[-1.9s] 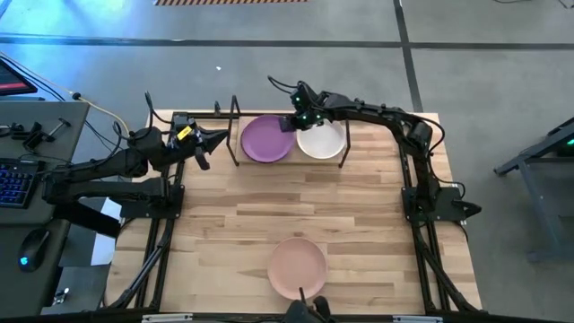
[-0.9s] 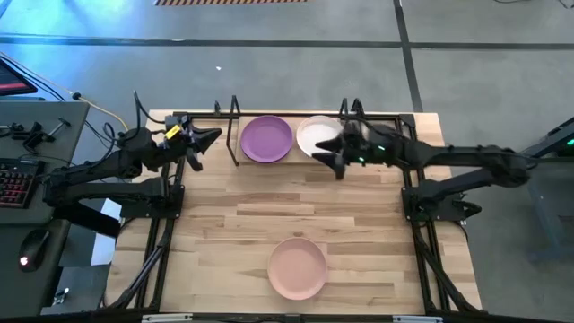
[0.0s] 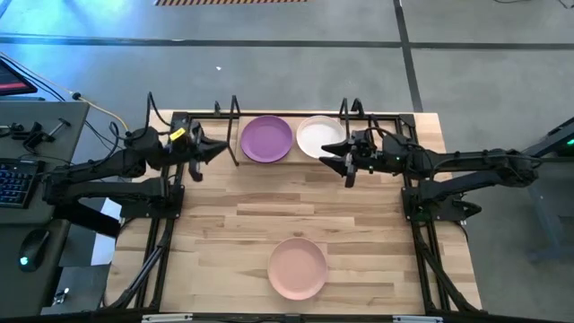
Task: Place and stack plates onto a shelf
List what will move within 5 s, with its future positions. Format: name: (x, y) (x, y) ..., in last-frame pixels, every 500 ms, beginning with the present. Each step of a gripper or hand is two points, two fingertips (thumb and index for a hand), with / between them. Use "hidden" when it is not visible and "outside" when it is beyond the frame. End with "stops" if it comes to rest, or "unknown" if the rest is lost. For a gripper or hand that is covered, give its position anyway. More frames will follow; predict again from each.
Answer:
pink plate: (298, 268) (298, 268) (298, 268) (298, 268) (298, 268) (298, 268) (298, 268) (298, 268) (295, 266) (282, 229) (265, 190)
robot's left gripper: (229, 143)/(229, 143) (231, 152)/(231, 152) (233, 154)/(233, 154) (239, 161)/(239, 161) (260, 223)/(261, 232) (275, 245)/(280, 252) (276, 247)/(281, 255) (276, 247)/(281, 254) (279, 248)/(280, 248) (267, 207)/(267, 207) (247, 165)/(247, 165)
robot's right gripper: (320, 158)/(322, 149) (321, 156)/(322, 151) (321, 158)/(321, 158) (321, 156)/(321, 156) (333, 155)/(333, 155) (339, 161)/(339, 161) (339, 161)/(339, 161) (339, 161)/(339, 161) (339, 161)/(339, 161) (338, 161)/(338, 161) (314, 170)/(314, 170)

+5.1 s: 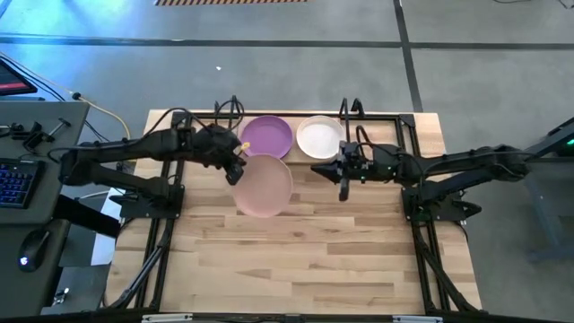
pink plate: (262, 186) (271, 173) (274, 171) (273, 173) (274, 174) (278, 175) (284, 171) (298, 147) (311, 124) stops
robot's left gripper: (245, 163)/(245, 163) (251, 153)/(251, 153) (253, 155)/(253, 155) (252, 156)/(252, 156) (252, 156)/(252, 156) (254, 155)/(255, 156) (230, 143)/(232, 146) (217, 140)/(217, 140) (219, 145)/(219, 145) (219, 146)/(219, 146) (231, 131)/(232, 132)
robot's right gripper: (312, 167)/(312, 167) (311, 161)/(311, 161) (306, 162)/(309, 158) (294, 168)/(301, 163) (295, 165)/(298, 163) (300, 165)/(300, 165) (300, 152)/(300, 152) (325, 104)/(325, 104) (329, 109)/(329, 109) (324, 110)/(324, 110) (329, 107)/(329, 107)

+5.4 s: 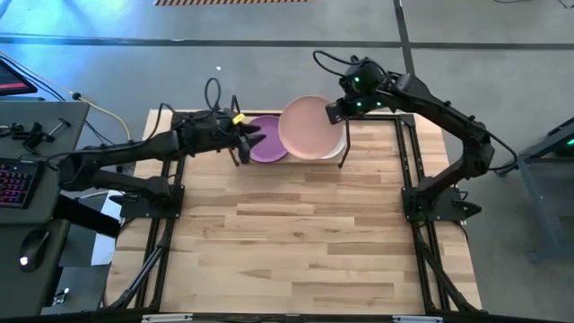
pink plate: (311, 127) (346, 115) (368, 119) (370, 127) (355, 128) (339, 129) (329, 130) (320, 133) (317, 138) stops
robot's right gripper: (333, 111)/(333, 111) (366, 105)/(366, 105) (410, 113)/(410, 113) (391, 130)/(391, 130) (379, 133)/(379, 133) (362, 130)/(362, 130) (352, 131)/(352, 131) (344, 133)/(344, 133) (339, 133)/(344, 135) (348, 127)/(355, 129) (351, 133)/(352, 133)

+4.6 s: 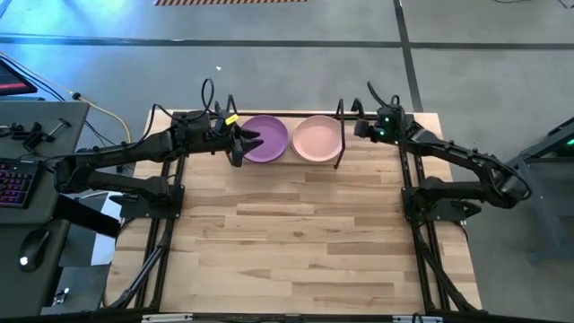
robot's left gripper: (260, 134)/(263, 140) (260, 133)/(263, 139) (260, 133)/(263, 139) (260, 133)/(263, 139) (260, 133)/(263, 139) (259, 132)/(263, 138) (239, 119)/(241, 127) (239, 146)/(239, 147) (230, 158)/(230, 158) stops
robot's right gripper: (353, 127)/(359, 129) (351, 134)/(352, 134) (344, 136)/(344, 136) (342, 139)/(342, 139) (340, 138)/(340, 138) (337, 137)/(337, 137) (354, 139)/(354, 139) (353, 145)/(353, 145) (351, 147)/(351, 147) (356, 147)/(356, 147) (364, 153)/(364, 153)

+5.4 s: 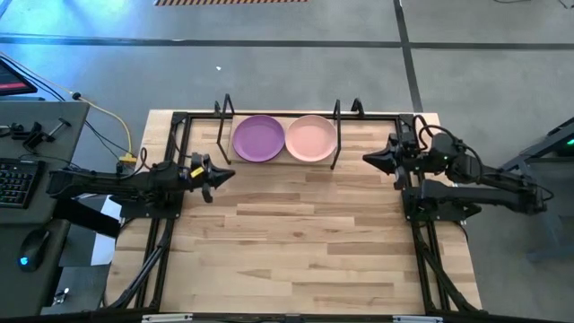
robot's left gripper: (236, 173)/(236, 173) (235, 172)/(235, 172) (235, 172)/(235, 172) (228, 168)/(228, 168) (220, 164)/(220, 164) (222, 167)/(222, 167) (226, 173)/(226, 173) stops
robot's right gripper: (363, 158)/(363, 158) (356, 173)/(356, 173) (353, 182)/(353, 182) (355, 187)/(355, 187) (354, 190)/(354, 190) (354, 190)/(354, 190) (354, 190)/(354, 190) (354, 190)/(354, 190) (358, 186)/(358, 186) stops

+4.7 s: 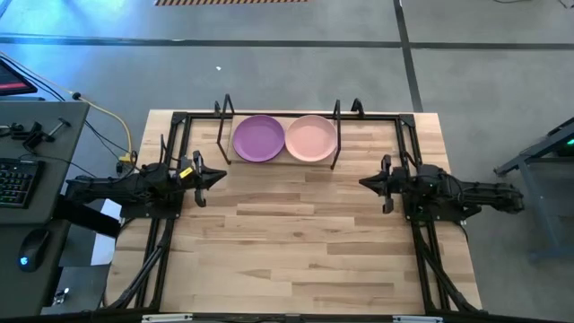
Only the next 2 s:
human hand: outside outside (1, 265)/(24, 240) (11, 256)/(25, 236) (13, 254)/(27, 235)

